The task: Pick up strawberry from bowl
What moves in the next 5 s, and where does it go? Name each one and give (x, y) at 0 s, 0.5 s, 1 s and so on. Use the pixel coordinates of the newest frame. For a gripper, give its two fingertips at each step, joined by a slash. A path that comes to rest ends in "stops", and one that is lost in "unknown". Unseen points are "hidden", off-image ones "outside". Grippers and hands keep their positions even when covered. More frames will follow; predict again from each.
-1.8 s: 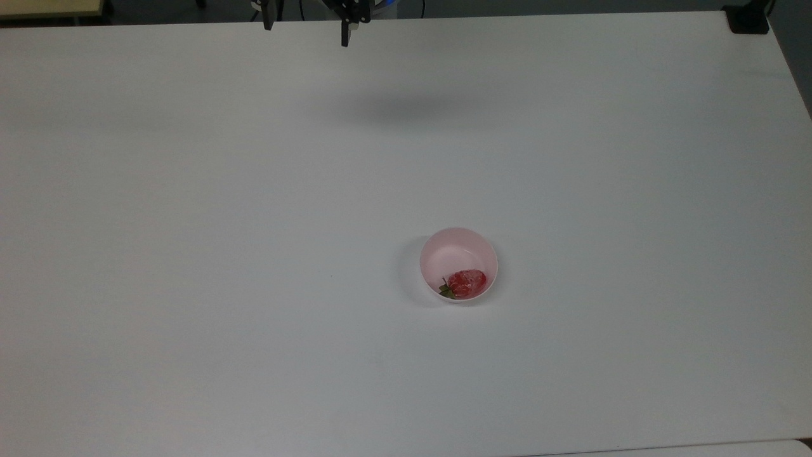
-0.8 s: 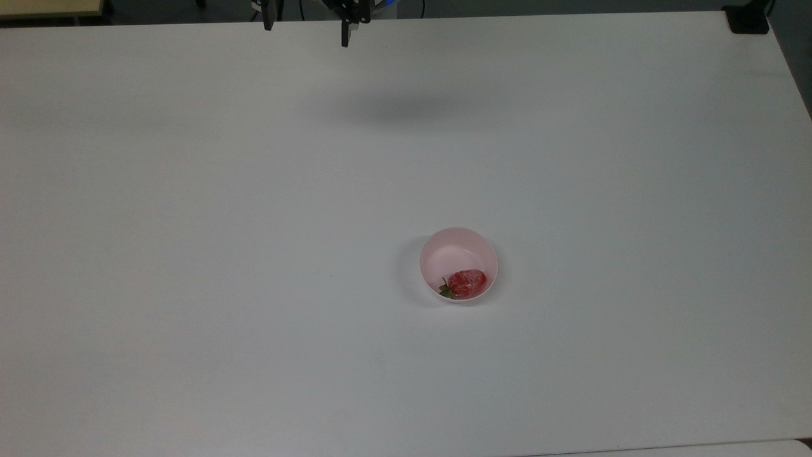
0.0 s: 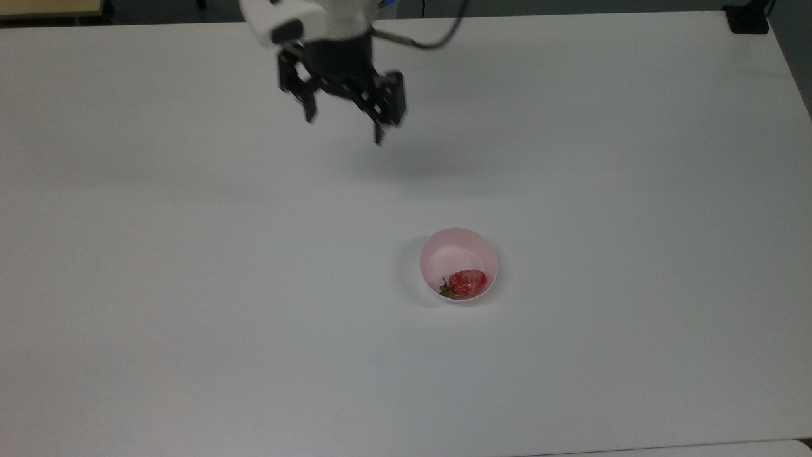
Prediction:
red strawberry: (463, 284) (463, 284) (463, 284) (463, 284) (463, 284) (460, 284) (457, 284) (453, 282) (449, 283) (449, 284) (440, 282)
gripper: (314, 119)/(375, 140) (401, 205)/(453, 229) (429, 240)/(473, 260) (433, 266)/(476, 288) (435, 266)/(478, 288) (427, 262)/(468, 282) (424, 260)/(465, 279) (426, 265)/(458, 279) (429, 268)/(451, 278) (430, 267)/(448, 275) (413, 258)/(464, 279)

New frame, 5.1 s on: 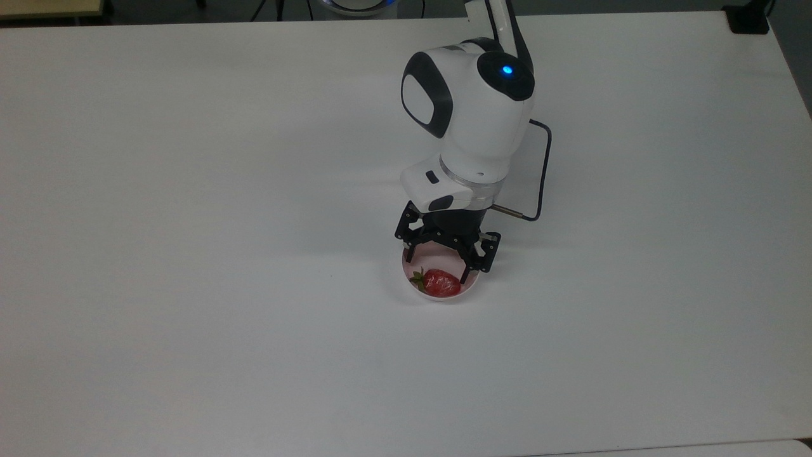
red strawberry: (436, 282) (429, 283) (421, 282) (415, 281) (410, 281) (407, 285) (407, 281) (358, 212) (232, 145) (176, 153) (176, 170)
pink bowl: (441, 263) (439, 263) (438, 263) (434, 262) (428, 261) (414, 265) stops
gripper: (412, 260)/(461, 280) (425, 272)/(443, 279) (420, 268)/(447, 279) (406, 263)/(449, 281) (397, 264)/(437, 284) (404, 273)/(422, 283) (406, 269)/(423, 278) (359, 204)/(378, 212) (223, 135)/(242, 135) (167, 143)/(185, 142) (153, 150)/(200, 146)

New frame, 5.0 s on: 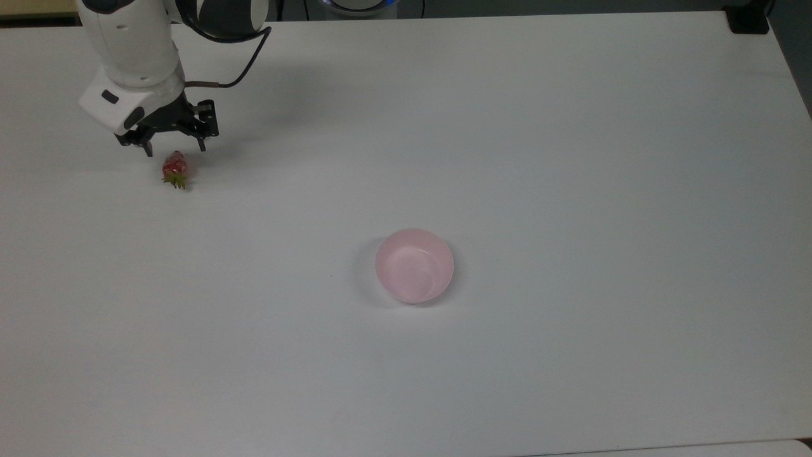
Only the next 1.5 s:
gripper: (153, 150)/(200, 146) (144, 96)/(208, 106) (190, 21)/(259, 37) (236, 14)/(306, 27)

